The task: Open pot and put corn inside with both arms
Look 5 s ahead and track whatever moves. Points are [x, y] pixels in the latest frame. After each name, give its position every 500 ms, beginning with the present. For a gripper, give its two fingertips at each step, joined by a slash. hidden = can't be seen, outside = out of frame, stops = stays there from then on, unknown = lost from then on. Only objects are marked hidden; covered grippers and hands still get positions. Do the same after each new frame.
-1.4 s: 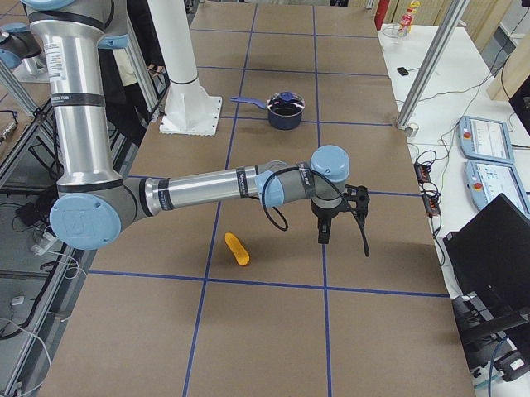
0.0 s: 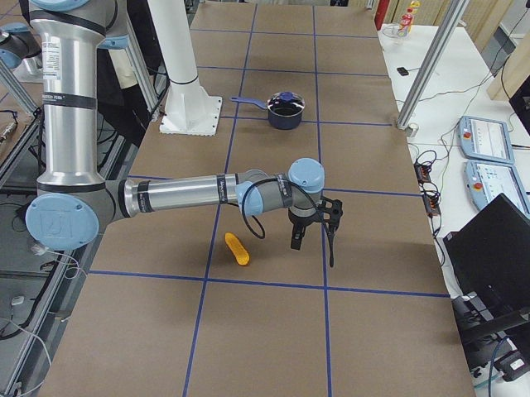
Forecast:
robot's left gripper: outside [321, 8]/[321, 12] [314, 26]/[315, 32] [309, 46]/[311, 54] [306, 60]/[307, 69] [302, 71]/[303, 81] stops
robot's right gripper: [302, 220]/[297, 245] [284, 220]/[277, 244] [272, 226]/[265, 250] [265, 228]/[257, 251] [256, 232]/[248, 255] [250, 244]/[242, 267] [250, 243]/[241, 266] [252, 239]/[243, 261] [253, 240]/[246, 257] [255, 238]/[247, 255] [256, 238]/[249, 253]

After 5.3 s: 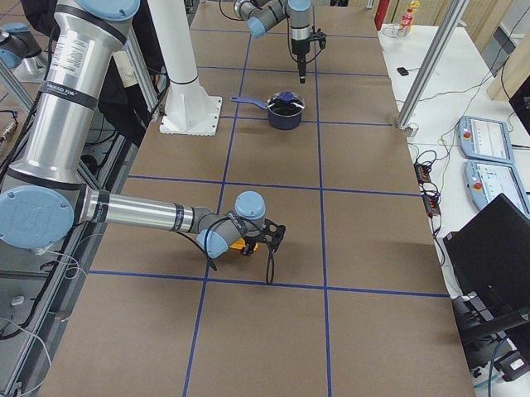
yellow corn cob: [243, 245] [245, 240] [249, 236] [259, 230] [269, 224] [278, 218] [282, 213] [291, 197] [300, 181] [307, 161] [308, 133]
glass lid with blue knob: [286, 102] [286, 102] [286, 102] [286, 102] [286, 102] [286, 102] [286, 101] [286, 94] [287, 87] [288, 78] [290, 65]
robot's left gripper: [301, 73]/[302, 82] [301, 73]/[302, 82] [301, 73]/[302, 83] [299, 76]/[300, 86] [297, 82]/[298, 93] [290, 89]/[290, 100] [288, 91]/[288, 101] [287, 94]/[287, 101] [288, 86]/[288, 92] [291, 67]/[289, 73] [294, 56]/[291, 61]
robot's right gripper: [257, 239]/[251, 251] [259, 234]/[255, 245] [263, 227]/[258, 238] [271, 222]/[265, 232] [282, 215]/[277, 225] [291, 212]/[286, 221] [295, 210]/[290, 219] [296, 209]/[291, 218] [311, 193]/[305, 203] [323, 156]/[317, 165] [325, 128]/[319, 135]

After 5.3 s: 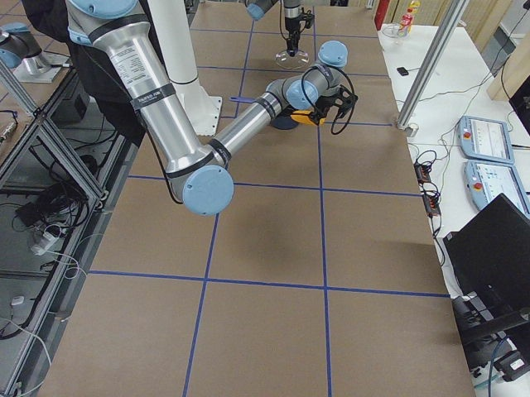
yellow corn cob: [308, 118] [300, 105] [294, 103] [289, 101] [287, 104] [285, 107] stops
glass lid with blue knob: [291, 59] [295, 54] [294, 52] [293, 51] [291, 50] [289, 48] [288, 47] [288, 49] stops
robot's left gripper: [295, 50]/[291, 55] [298, 45]/[294, 50] [296, 43]/[293, 47] [293, 41]/[289, 45] [291, 40]/[288, 44] [289, 38]/[286, 42] [289, 37]/[285, 41] [289, 40]/[286, 44] [291, 42]/[288, 46] stops
robot's right gripper: [323, 116]/[316, 123] [314, 103]/[308, 109] [309, 95]/[303, 101] [303, 98]/[297, 104] [294, 101]/[289, 106] [292, 102]/[286, 108] [296, 95]/[285, 107] [304, 91]/[292, 104] stops

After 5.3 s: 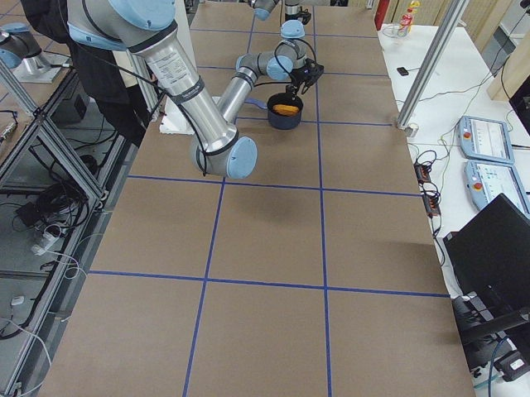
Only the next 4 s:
robot's left gripper: [292, 43]/[288, 47] [293, 41]/[289, 47] [297, 33]/[292, 38] [302, 15]/[296, 21] [304, 5]/[298, 11] [304, 1]/[299, 6] outside/[299, 1] outside outside
robot's right gripper: [307, 87]/[295, 101] [315, 88]/[304, 103] [333, 113]/[325, 131] [344, 143]/[339, 162] [343, 177]/[342, 200] [336, 214]/[337, 240] [326, 229]/[326, 257] stops

